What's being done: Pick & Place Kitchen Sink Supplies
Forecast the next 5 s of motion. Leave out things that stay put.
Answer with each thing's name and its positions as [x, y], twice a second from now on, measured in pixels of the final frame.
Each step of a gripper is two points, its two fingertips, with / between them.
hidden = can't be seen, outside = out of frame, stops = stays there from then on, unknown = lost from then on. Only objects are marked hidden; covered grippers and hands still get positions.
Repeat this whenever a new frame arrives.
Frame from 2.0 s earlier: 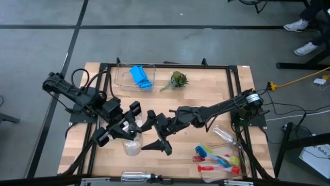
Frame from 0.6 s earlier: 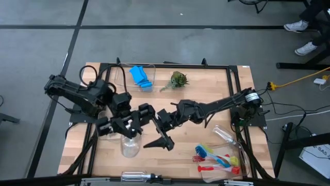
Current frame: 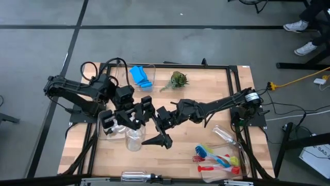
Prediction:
clear pump bottle: [135, 136] [135, 136] [130, 133] [123, 127] [118, 128] [123, 129] [128, 129] stops
robot's left gripper: [144, 125]/[137, 128] [144, 125]/[137, 128] [141, 118]/[135, 122] [135, 113]/[129, 118] [132, 116]/[130, 120] [136, 117]/[136, 121] [136, 119]/[137, 125] [136, 120]/[136, 126] [140, 123]/[138, 131] [147, 135]/[144, 144] [146, 152]/[142, 161]
robot's right gripper: [142, 143]/[134, 125] [142, 143]/[134, 127] [146, 136]/[140, 121] [152, 124]/[152, 110] [159, 115]/[163, 102] [160, 115]/[163, 102] [160, 115]/[164, 102] [161, 116]/[165, 103] [161, 116]/[165, 103] [161, 127]/[163, 113] [181, 144]/[177, 127]

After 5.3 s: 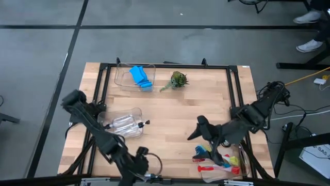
clear pump bottle: [139, 177] [139, 177] [139, 177] [138, 176] [137, 177] [137, 166] [138, 153] [133, 141] [126, 131] [120, 120] [122, 117]
robot's left gripper: [147, 169]/[142, 178] [153, 176]/[150, 185] [153, 172]/[152, 181] [153, 174]/[152, 183] [151, 176]/[151, 181] [155, 173]/[155, 178] [158, 158]/[158, 164] [138, 126]/[139, 131] [127, 111]/[129, 116] [133, 114]/[134, 118] [133, 115]/[133, 122]
robot's right gripper: [191, 155]/[186, 138] [198, 162]/[193, 144] [198, 169]/[193, 151] [197, 170]/[192, 152] [197, 170]/[192, 152] [197, 170]/[192, 152] [197, 170]/[191, 152] [195, 167]/[190, 149] [188, 154]/[187, 136] [182, 141]/[185, 125] [181, 138]/[184, 123]

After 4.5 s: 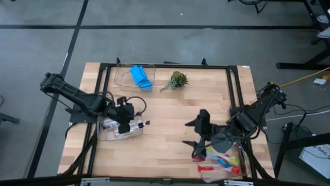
clear pump bottle: [120, 120] [122, 117] [123, 114] stops
clear pump bottle: [225, 136] [225, 136] [225, 136] [225, 136] [225, 136] [225, 136] [225, 136] [225, 136] [219, 133] [193, 117] [174, 105]
robot's left gripper: [133, 114]/[134, 118] [133, 115]/[133, 122] [137, 112]/[137, 119] [147, 104]/[146, 112] [147, 105]/[146, 113] [147, 104]/[146, 112] [147, 101]/[147, 109] [147, 101]/[147, 109] [147, 101]/[147, 109] [148, 98]/[149, 106] [149, 97]/[150, 105]
robot's right gripper: [182, 141]/[185, 125] [181, 138]/[184, 123] [181, 140]/[184, 125] [207, 133]/[213, 121] [217, 138]/[222, 127] [227, 129]/[235, 121] [223, 136]/[230, 127] [224, 138]/[228, 128] [219, 138]/[223, 128] [192, 122]/[197, 113] [175, 103]/[179, 95]

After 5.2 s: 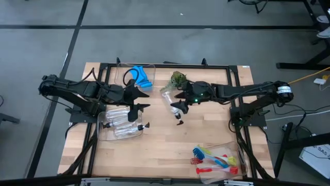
clear pump bottle: [171, 104] [163, 98] [164, 96] [166, 95] [167, 94] [164, 94] [148, 105] [126, 125] [120, 123] stops
robot's left gripper: [149, 97]/[150, 105] [147, 93]/[149, 99] [155, 90]/[155, 94] [161, 90]/[160, 97] [166, 91]/[165, 99] [165, 90]/[164, 96] [150, 97]/[147, 102] [128, 121]/[124, 125] [120, 119]/[119, 125] [119, 117]/[118, 124] [118, 117]/[118, 124]
robot's right gripper: [171, 104]/[175, 97] [166, 99]/[167, 91] [167, 97]/[168, 89] [167, 96]/[168, 88] [167, 95]/[169, 87] [167, 95]/[169, 88] [171, 99]/[172, 91] [172, 103]/[174, 96] [172, 103]/[175, 96] [172, 104]/[176, 97] [174, 105]/[177, 98]

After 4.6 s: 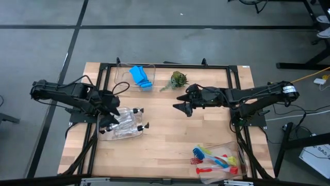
robot's left gripper: [119, 116]/[119, 124] [118, 116]/[118, 124] [119, 115]/[119, 122] [120, 117]/[120, 117] [125, 110]/[125, 111] [122, 103]/[122, 104] [123, 104]/[123, 104] [124, 100]/[124, 100] [127, 100]/[127, 100] stops
robot's right gripper: [173, 105]/[177, 98] [175, 103]/[178, 97] [177, 102]/[180, 95] [187, 94]/[188, 93] [190, 98]/[190, 97] [199, 108]/[199, 106] [209, 110]/[208, 109] [211, 111]/[211, 109] [208, 111]/[207, 110] stops

